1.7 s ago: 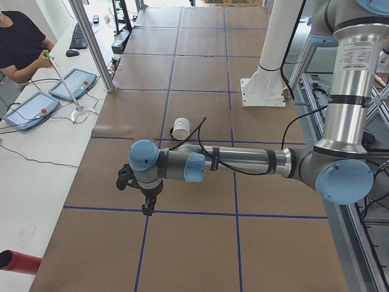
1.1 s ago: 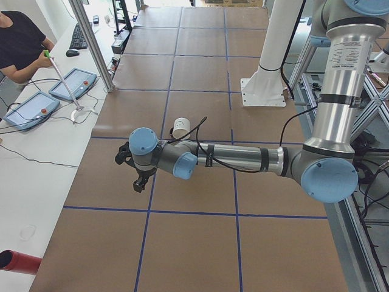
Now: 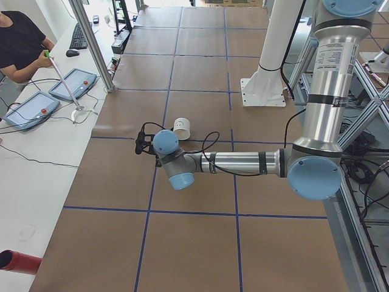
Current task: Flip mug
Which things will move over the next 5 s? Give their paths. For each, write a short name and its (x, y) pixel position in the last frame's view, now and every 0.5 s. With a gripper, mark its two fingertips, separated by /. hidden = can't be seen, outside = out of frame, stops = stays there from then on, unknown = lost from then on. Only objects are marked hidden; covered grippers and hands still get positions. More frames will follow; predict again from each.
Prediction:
white mug with black handle: (181, 129) (181, 129) (181, 129) (181, 129) (181, 129) (181, 129) (181, 129) (181, 129) (183, 119) hidden hidden
robot's left gripper: (158, 160)/(162, 142) (164, 154)/(165, 136) (168, 147)/(168, 129) (179, 138)/(179, 122) (186, 137)/(188, 121) (183, 136)/(184, 120) (181, 132)/(182, 117) (181, 126)/(182, 122) (185, 115)/(185, 114) (185, 100)/(185, 99) (180, 83)/(180, 82)

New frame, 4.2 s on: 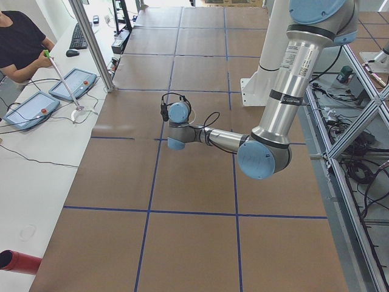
white mug with black handle: (184, 113) hidden hidden hidden (179, 69) (182, 73) (187, 78) (189, 80) (190, 83) (191, 84) (192, 85)
robot's left gripper: (186, 108)/(186, 107) (182, 90)/(182, 89) (177, 76)/(177, 75) (175, 66)/(175, 65) (180, 62)/(180, 61) (184, 66)/(184, 65) (190, 73)/(190, 72) (192, 76)/(193, 76) (193, 78)/(193, 77) (194, 79)/(194, 78) (194, 81)/(196, 74)

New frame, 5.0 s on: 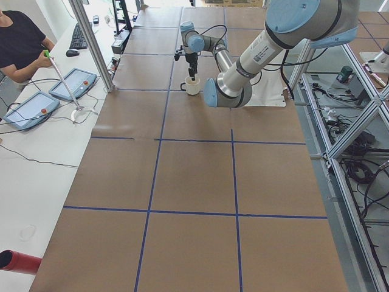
robot's left gripper: (194, 81)/(196, 75) (191, 74)/(194, 65) (177, 77)/(183, 68) (154, 93)/(164, 85) (132, 121)/(146, 112) (132, 178)/(145, 162) (151, 212)/(162, 192) (158, 218)/(166, 197) stops

